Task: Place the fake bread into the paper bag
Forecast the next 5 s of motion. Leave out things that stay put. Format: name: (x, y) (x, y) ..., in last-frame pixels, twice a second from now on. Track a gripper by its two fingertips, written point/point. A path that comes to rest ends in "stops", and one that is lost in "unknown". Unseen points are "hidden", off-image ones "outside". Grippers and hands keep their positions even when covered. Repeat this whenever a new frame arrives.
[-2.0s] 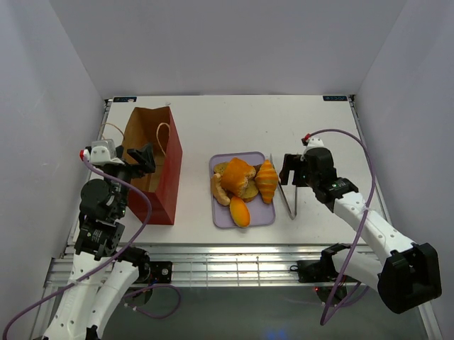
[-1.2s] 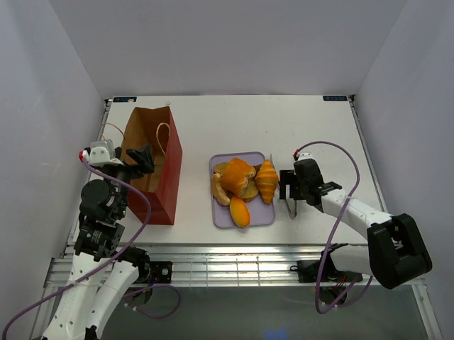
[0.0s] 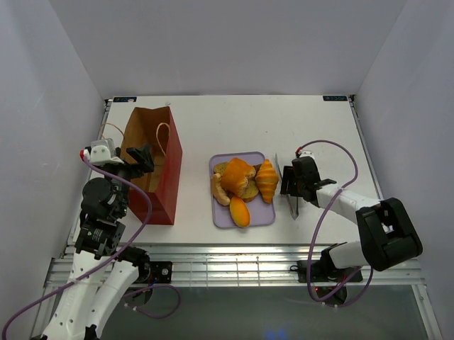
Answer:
metal tongs: (290, 184) (291, 183) (296, 179) (300, 173) (299, 170) (290, 177) (287, 177) (286, 178) (285, 175) (285, 166) (285, 157)
striped golden croissant: (267, 181) (267, 181) (267, 181) (267, 181) (267, 181) (267, 181) (267, 181) (267, 181) (266, 177) (265, 167) (263, 157)
robot's left gripper: (119, 147)/(146, 143) (120, 147)/(147, 143) (120, 148)/(146, 143) (119, 148)/(146, 144) (118, 148)/(145, 144) (119, 148)/(146, 143) (119, 148)/(147, 144) (119, 148)/(146, 144) (116, 149)/(144, 143) (110, 151)/(137, 144) (106, 153)/(134, 145)
robot's right gripper: (283, 188)/(297, 189) (284, 187)/(298, 188) (289, 181)/(304, 183) (294, 174)/(309, 176) (290, 175)/(307, 174) (283, 182)/(298, 181) (281, 181)/(295, 179) (280, 182)/(293, 181) (282, 182)/(289, 182) (283, 179)/(289, 179) (283, 165)/(288, 164)

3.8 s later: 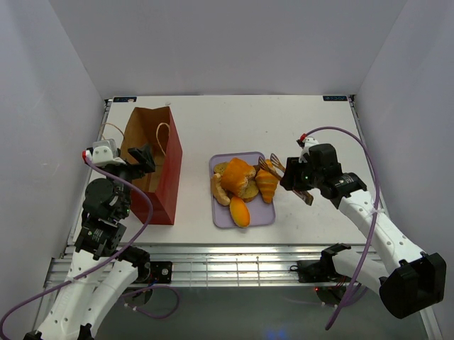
metal tongs: (285, 178) (285, 170) (285, 161) (281, 135) (237, 110) (201, 91) (180, 88) (170, 98) (172, 115) (172, 115) (209, 105)
striped golden croissant: (267, 181) (265, 171) (264, 161) (256, 133) (208, 112) (168, 95) (147, 92) (141, 107) (151, 140) hidden hidden
robot's left gripper: (119, 149)/(146, 144) (112, 151)/(139, 144) (107, 152)/(135, 144) (99, 157)/(126, 147) (86, 164)/(112, 150) (83, 166)/(108, 151) stops
robot's right gripper: (281, 182)/(291, 181) (283, 182)/(289, 182) (283, 175)/(288, 174) (279, 139)/(284, 138) (244, 116)/(247, 114) (204, 99)/(207, 96) (182, 98)/(185, 95) (173, 106)/(176, 103) (174, 124)/(179, 121) (174, 125)/(180, 121) (213, 116)/(221, 112)

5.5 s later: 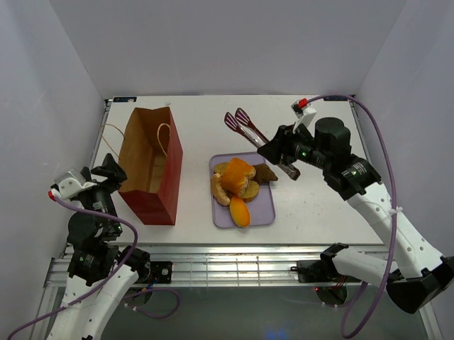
metal tongs: (259, 142) (272, 173) (275, 184) (275, 189) (273, 191) (271, 192) (270, 188) (270, 182) (271, 178) (273, 177) (273, 183)
robot's right gripper: (258, 149)/(266, 147) (269, 180)/(279, 178) (272, 191)/(282, 189) (271, 193)/(281, 190) (270, 198)/(280, 195) (268, 196)/(274, 195) (267, 197)/(272, 196) (267, 184)/(270, 183) (268, 183)/(274, 182) (270, 181)/(282, 179) (271, 187)/(283, 188)

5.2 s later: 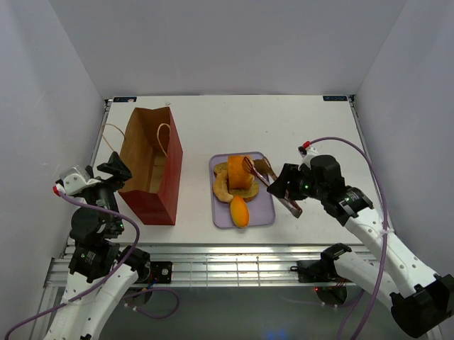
metal tongs: (272, 185) (269, 184) (267, 184) (265, 177) (260, 157) (236, 114) (196, 103) (182, 120) (182, 123) (184, 120) (191, 114)
large orange bread chunk: (240, 172) (240, 172) (238, 171) (235, 163) (227, 142) (197, 99) (153, 96) (138, 118) (145, 144) (151, 173) (147, 176)
red paper bag: (151, 165) (151, 165) (151, 165) (151, 165) (151, 165) (151, 165) (151, 165) (151, 165) (152, 165) (150, 166) (140, 169)
robot's right gripper: (268, 189)/(280, 189) (263, 186)/(274, 187) (264, 188)/(270, 188) (263, 182)/(267, 182) (260, 161)/(264, 161) (240, 114)/(243, 114) (196, 105)/(198, 104) (186, 130)/(188, 129) (185, 130)/(189, 127) (184, 129)/(189, 127) (193, 122)/(198, 119)

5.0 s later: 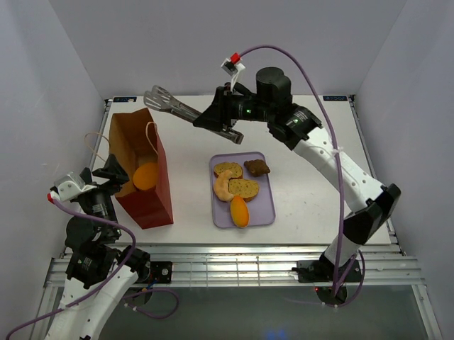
metal tongs: (190, 113) (234, 137) (268, 168) (281, 181) (285, 186) (285, 188) (282, 188) (280, 180) (278, 172) (269, 153) (242, 124)
dark brown pastry: (257, 168) (257, 168) (257, 168) (257, 168) (257, 168) (257, 168) (252, 167) (247, 161) (241, 153) (227, 136) (191, 108)
robot's right gripper: (193, 122)/(198, 119) (236, 146)/(242, 142) (267, 176)/(275, 174) (278, 185)/(288, 184) (282, 189)/(292, 189) (279, 191)/(289, 191) (279, 190)/(283, 190) (279, 182)/(282, 182) (277, 178)/(280, 178) (269, 159)/(271, 158) (244, 127)/(245, 126)

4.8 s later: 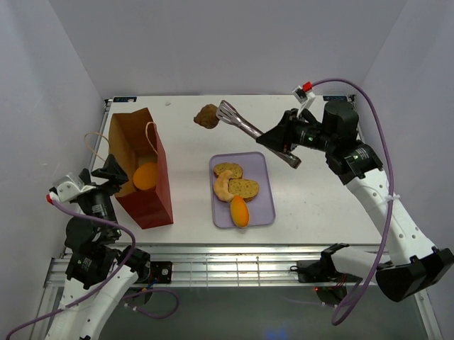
metal tongs: (256, 133) (217, 107) (185, 125) (181, 126) (180, 125) (194, 125) (224, 140) (245, 167) (252, 183) (250, 185) (248, 185)
dark brown pastry: (208, 116) (160, 94) (133, 119) (142, 136) (143, 181) (143, 189) stops
robot's right gripper: (257, 139)/(259, 138) (222, 115)/(224, 114) (187, 128)/(188, 127) (184, 132)/(187, 130) (183, 133)/(188, 130) (193, 132)/(198, 128) (226, 147)/(232, 144) (245, 171)/(252, 169) (250, 188)/(257, 186) (246, 189)/(254, 187) (244, 190)/(252, 188)

